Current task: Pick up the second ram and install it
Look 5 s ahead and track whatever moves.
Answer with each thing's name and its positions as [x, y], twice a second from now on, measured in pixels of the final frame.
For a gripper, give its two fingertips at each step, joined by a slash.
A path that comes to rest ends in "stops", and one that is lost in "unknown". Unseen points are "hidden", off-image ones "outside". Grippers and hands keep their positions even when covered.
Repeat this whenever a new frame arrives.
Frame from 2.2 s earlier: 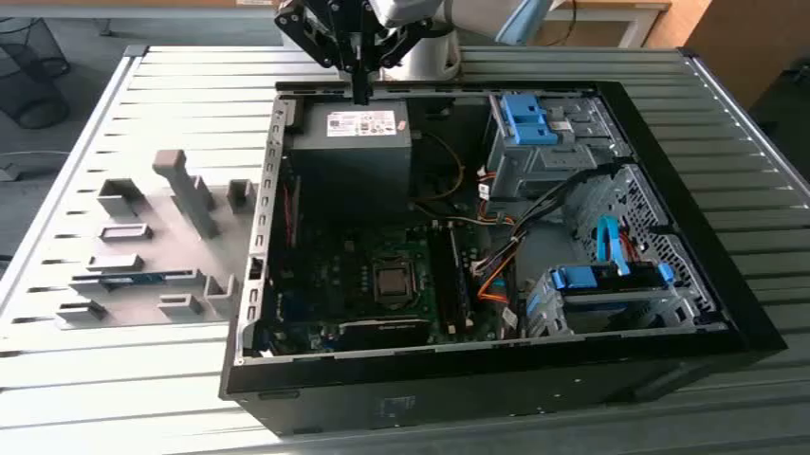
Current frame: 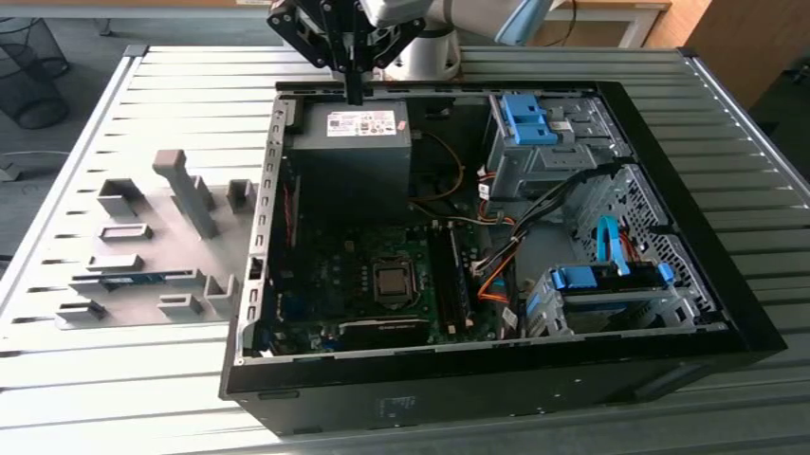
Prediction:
gripper: [356, 105]/[356, 105] [355, 105]/[354, 105] [353, 105]/[353, 105] [350, 105]/[350, 105] [348, 105]/[348, 105] [346, 105]/[346, 105] [343, 106]/[343, 105] [338, 107]/[338, 107] [334, 107]/[334, 107] stops

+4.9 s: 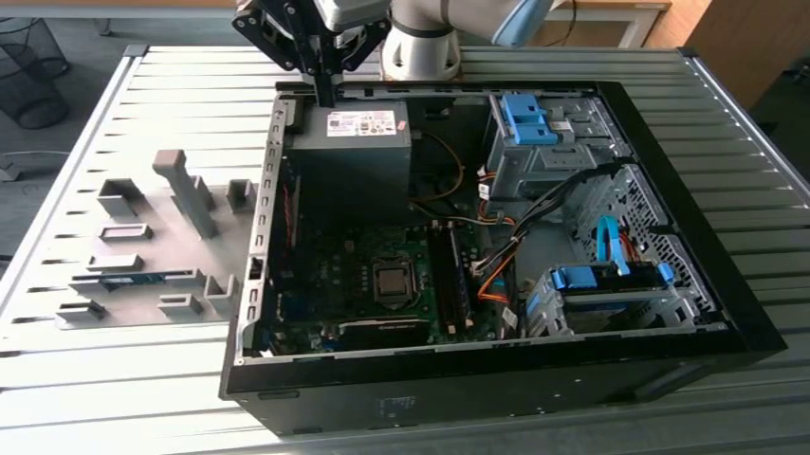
gripper: [329, 107]/[329, 107] [326, 107]/[326, 107] [324, 107]/[324, 107] [322, 107]/[322, 107] [320, 107]/[320, 107] [318, 107]/[318, 107] [316, 107]/[316, 107] [314, 107]/[314, 107] [312, 107]/[312, 107] stops

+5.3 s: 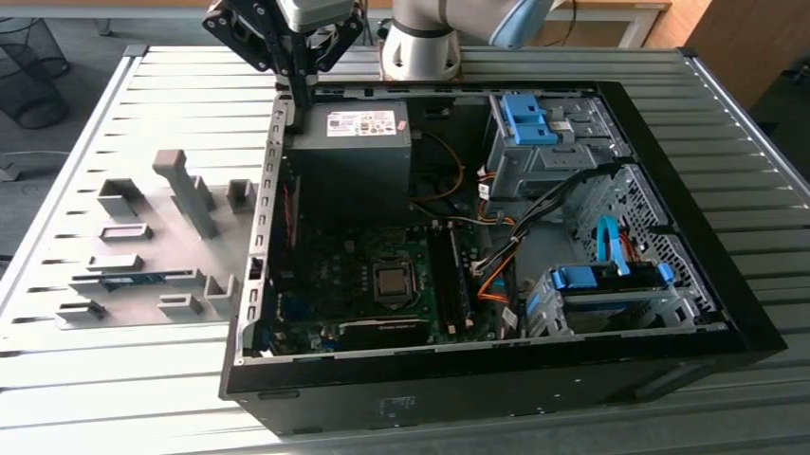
gripper: [305, 108]/[305, 108] [303, 108]/[303, 108] [301, 108]/[301, 108] [298, 108]/[298, 108] [297, 108]/[297, 108] [297, 108]/[297, 108] [292, 108]/[292, 108] [287, 108]/[287, 108] [281, 108]/[281, 108] [275, 109]/[274, 109] [270, 109]/[269, 109]

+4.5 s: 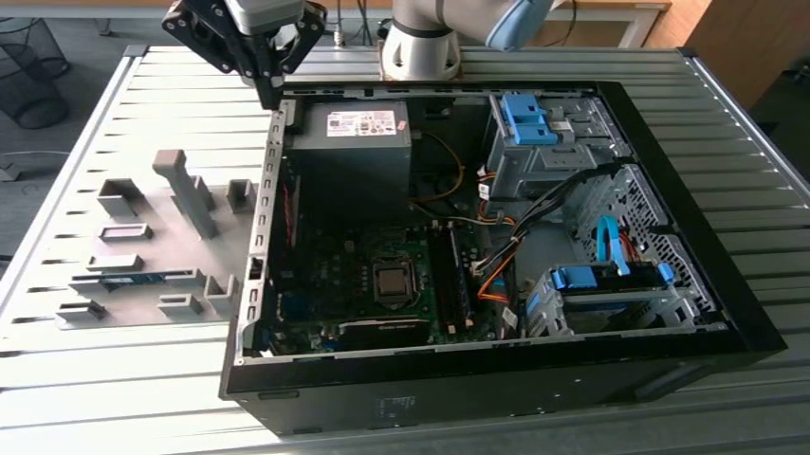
gripper: [275, 109]/[274, 109] [270, 109]/[269, 109] [267, 109]/[266, 109] [266, 110]/[266, 110] [264, 111]/[264, 111] [259, 113]/[259, 113] [247, 115]/[247, 115] [242, 116]/[242, 116] [242, 116]/[242, 116] [241, 116]/[241, 116] [235, 117]/[234, 117]

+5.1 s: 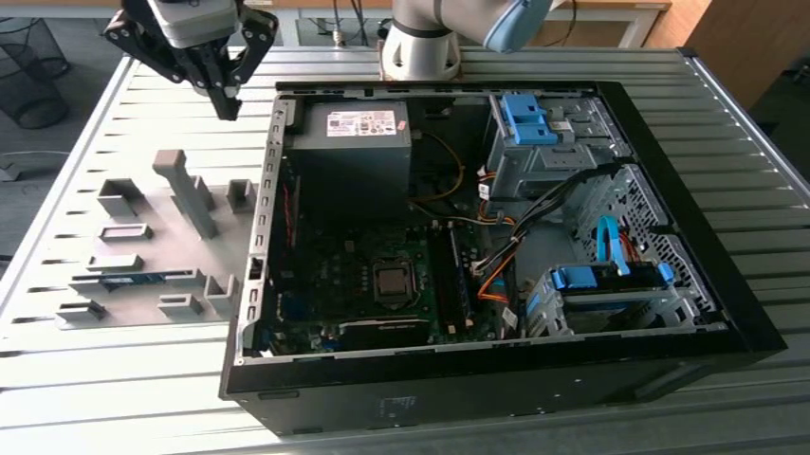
gripper: [233, 118]/[233, 118] [223, 123]/[222, 123] [214, 126]/[214, 126] [209, 128]/[209, 128] [184, 135]/[183, 135] [157, 139]/[157, 139] [132, 141]/[132, 141] [107, 143]/[107, 143] [87, 147]/[87, 147] [85, 148]/[84, 148] [78, 149]/[78, 149]

